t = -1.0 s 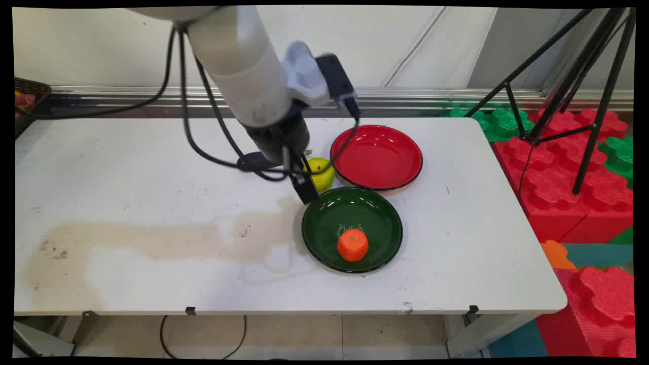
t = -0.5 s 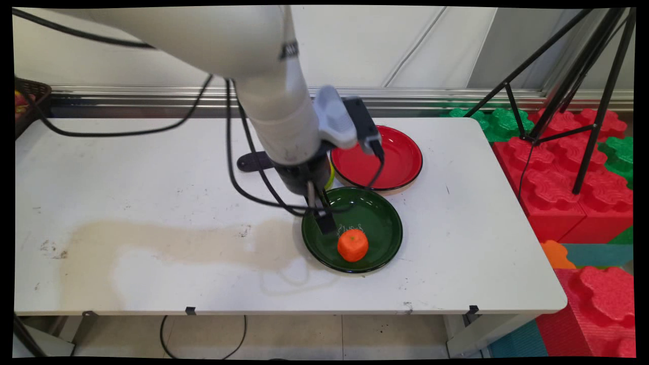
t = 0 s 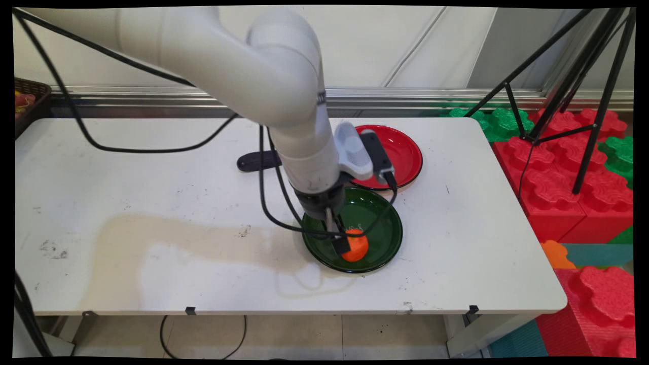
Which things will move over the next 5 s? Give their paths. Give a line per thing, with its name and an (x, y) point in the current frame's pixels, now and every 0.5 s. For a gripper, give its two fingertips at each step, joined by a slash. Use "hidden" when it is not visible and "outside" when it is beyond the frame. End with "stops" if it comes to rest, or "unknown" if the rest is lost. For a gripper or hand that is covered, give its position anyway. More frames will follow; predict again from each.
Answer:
orange fruit: (353, 244) (353, 244) (353, 243) (355, 233) (357, 223) (365, 187) (382, 144) (390, 123) (388, 120) (387, 127) (389, 138)
robot gripper: (344, 252)/(338, 216) (352, 263)/(346, 227) (357, 265)/(351, 229) (358, 252)/(353, 221) (359, 239)/(355, 212) (367, 202)/(363, 176) (387, 159)/(380, 134) (397, 137)/(386, 114) (397, 131)/(382, 114) (398, 136)/(381, 121) (399, 146)/(382, 131)

